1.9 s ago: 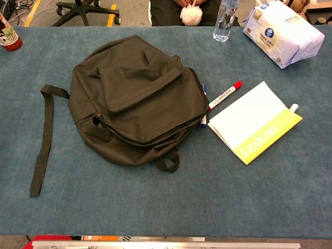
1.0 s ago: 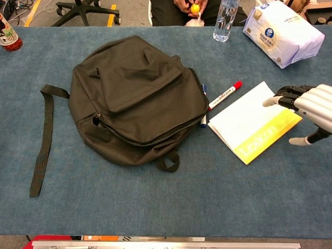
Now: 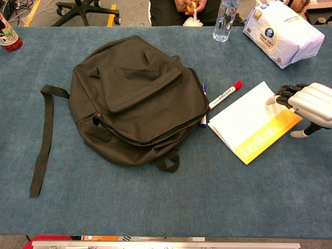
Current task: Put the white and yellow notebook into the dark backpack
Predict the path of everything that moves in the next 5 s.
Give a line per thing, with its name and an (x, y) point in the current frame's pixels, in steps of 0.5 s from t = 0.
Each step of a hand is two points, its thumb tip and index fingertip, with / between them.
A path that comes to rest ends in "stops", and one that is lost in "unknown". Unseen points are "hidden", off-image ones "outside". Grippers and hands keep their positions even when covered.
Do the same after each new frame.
white and yellow notebook: (255, 122) (253, 123) (245, 120) (236, 116) (237, 108) (256, 83) (283, 39) (292, 26) (297, 32) (303, 30) (309, 25)
left robot hand: outside outside outside outside outside (0, 99)/(5, 65) (31, 112)/(56, 82) (79, 134)/(109, 111) (108, 144)/(139, 117) (121, 145)/(151, 117) (138, 135)/(158, 116)
right robot hand: (290, 134)/(266, 104) (284, 129)/(263, 105) (276, 119)/(260, 107) (266, 106)/(259, 107) (267, 94)/(261, 91) (287, 64)/(286, 54) (331, 23)/(331, 10) outside outside outside outside

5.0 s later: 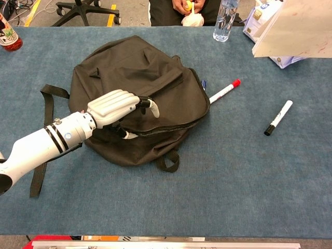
white and yellow notebook: (309, 25) (312, 22) (307, 26) (292, 46) (266, 70) (242, 107) (222, 120) (204, 115) (184, 103) (162, 99) (160, 93)
dark backpack: (137, 101) (137, 101) (135, 100) (134, 95) (133, 92) (132, 92) (132, 91) (132, 94) (133, 97) stops
left robot hand: (138, 135)/(158, 116) (139, 127)/(139, 121) (136, 104)/(126, 100) (120, 67)/(109, 55) (115, 55)/(102, 41) (117, 55)/(103, 43) (116, 55)/(101, 43) (118, 59)/(103, 46) (123, 63)/(108, 50) (123, 62)/(108, 49) (124, 65)/(109, 52)
right robot hand: outside outside outside (331, 34)/(331, 18) (308, 60)/(305, 43) (279, 97)/(275, 82) (257, 110)/(253, 100) (236, 110)/(235, 102) (214, 102)/(216, 97) (191, 104)/(195, 98) (188, 98)/(191, 93)

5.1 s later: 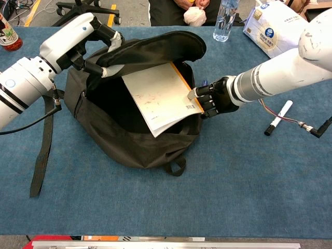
white and yellow notebook: (161, 92) (150, 83) (143, 83) (143, 84) (142, 85) (147, 90) (151, 93) (151, 93) hidden hidden hidden
dark backpack: (133, 99) (134, 98) (134, 100) (134, 100) (134, 101) (135, 102) (135, 102) (136, 103) (138, 104) stops
left robot hand: (124, 65)/(109, 52) (125, 66)/(111, 53) (123, 67)/(108, 54) (120, 67)/(106, 54) (118, 68)/(104, 54) (118, 68)/(104, 55) (118, 70)/(105, 57) (107, 86)/(106, 70) (85, 81)/(99, 49) (52, 61)/(66, 23) outside
right robot hand: (188, 97)/(191, 91) (175, 87)/(178, 83) (167, 82)/(170, 78) (167, 86)/(169, 75) (170, 103)/(168, 74) (183, 116)/(173, 76) (210, 114)/(193, 65) (254, 115)/(236, 58) (281, 110)/(262, 51) (306, 95)/(291, 41) (331, 91)/(322, 37)

